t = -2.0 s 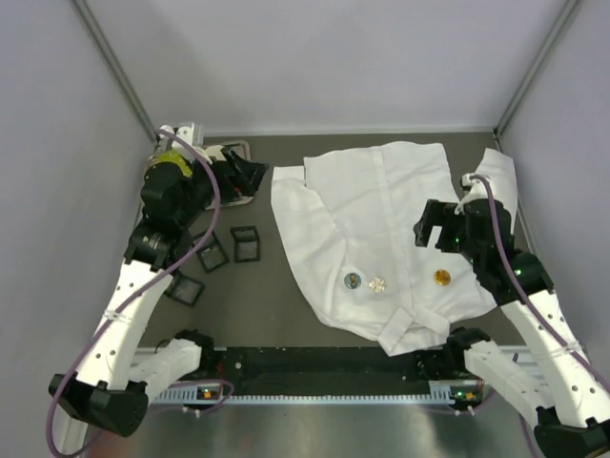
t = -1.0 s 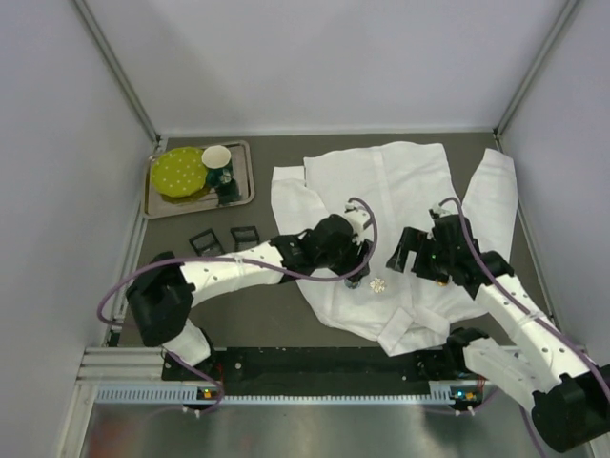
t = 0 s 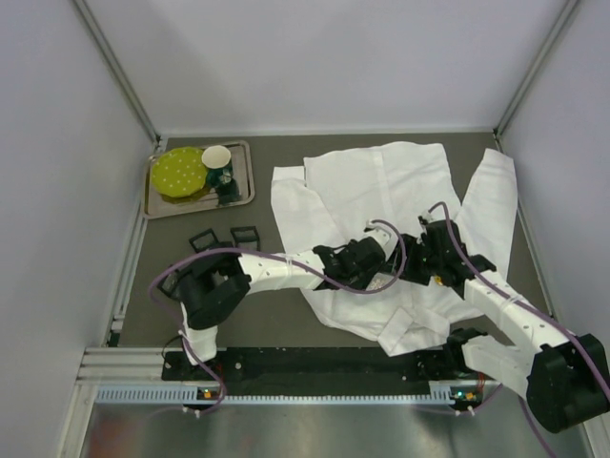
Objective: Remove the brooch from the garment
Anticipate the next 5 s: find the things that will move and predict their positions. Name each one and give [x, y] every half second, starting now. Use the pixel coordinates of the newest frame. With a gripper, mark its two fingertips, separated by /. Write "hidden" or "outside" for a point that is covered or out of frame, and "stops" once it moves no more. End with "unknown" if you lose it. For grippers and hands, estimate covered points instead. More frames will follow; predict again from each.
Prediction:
robot's left gripper: [352, 271]/[366, 280] [348, 274]/[363, 284] [348, 276]/[364, 287] [348, 277]/[361, 286] [350, 277]/[360, 284] [351, 279]/[356, 282] [353, 278]/[354, 279] stops
robot's right gripper: [382, 270]/[398, 275] [381, 273]/[397, 278] [381, 274]/[398, 280] [380, 274]/[397, 280] [374, 278]/[388, 282] [366, 275]/[376, 278] [362, 275]/[372, 278] [361, 274]/[370, 276] [358, 277]/[363, 277] [356, 278]/[356, 278] [354, 278]/[355, 278]

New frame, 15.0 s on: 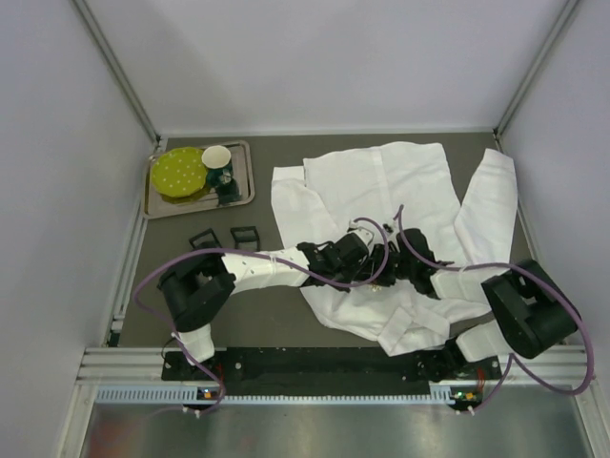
robot's left gripper: [347, 283]/[347, 283] [347, 282]/[347, 282] [347, 282]/[347, 282] [345, 281]/[346, 282] [345, 282]/[345, 282] [343, 281]/[349, 285] [338, 273]/[346, 277] [334, 271]/[342, 275] [331, 268]/[346, 275] [342, 260]/[353, 271] [356, 259]/[364, 274]
robot's right gripper: [354, 278]/[357, 279] [360, 273]/[367, 275] [353, 265]/[359, 270] [351, 270]/[355, 274] [349, 274]/[350, 275] [350, 277]/[350, 277] [350, 279]/[350, 279] [347, 276]/[347, 276] [353, 275]/[353, 275] [363, 264]/[363, 264] [368, 264]/[368, 264]

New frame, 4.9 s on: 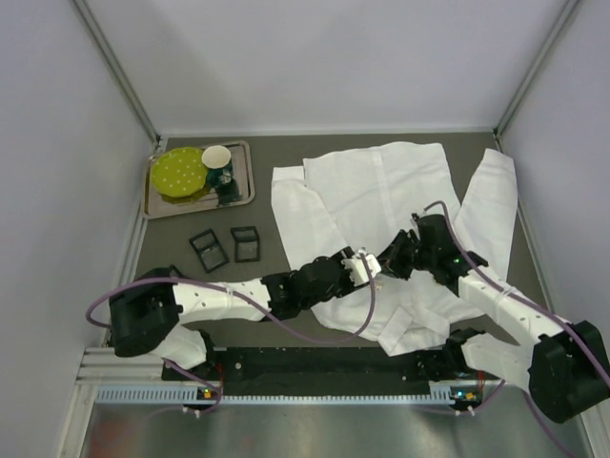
round blue brooch: hidden hidden hidden [358, 256] [359, 258] [362, 265] [364, 270] [362, 271] stops
robot's left gripper: [353, 259]/[361, 273] [358, 260]/[364, 274] [365, 264]/[365, 266] [362, 268]/[363, 269] [353, 249]/[354, 249] [364, 265]/[364, 265] [361, 274]/[361, 274] [360, 272]/[360, 272] stops
robot's right gripper: [368, 266]/[368, 266] [370, 263]/[370, 263] [371, 263]/[371, 263] [371, 246]/[383, 251] [372, 262]/[383, 256] [366, 272]/[368, 268] [365, 272]/[367, 268] [364, 275]/[365, 271] [364, 271]/[365, 269] stops

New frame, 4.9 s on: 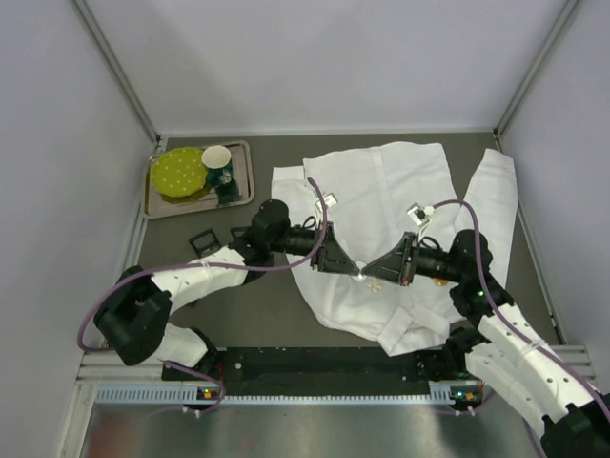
round blue brooch: [358, 271] [359, 268] [361, 265] [361, 263] [361, 260] stops

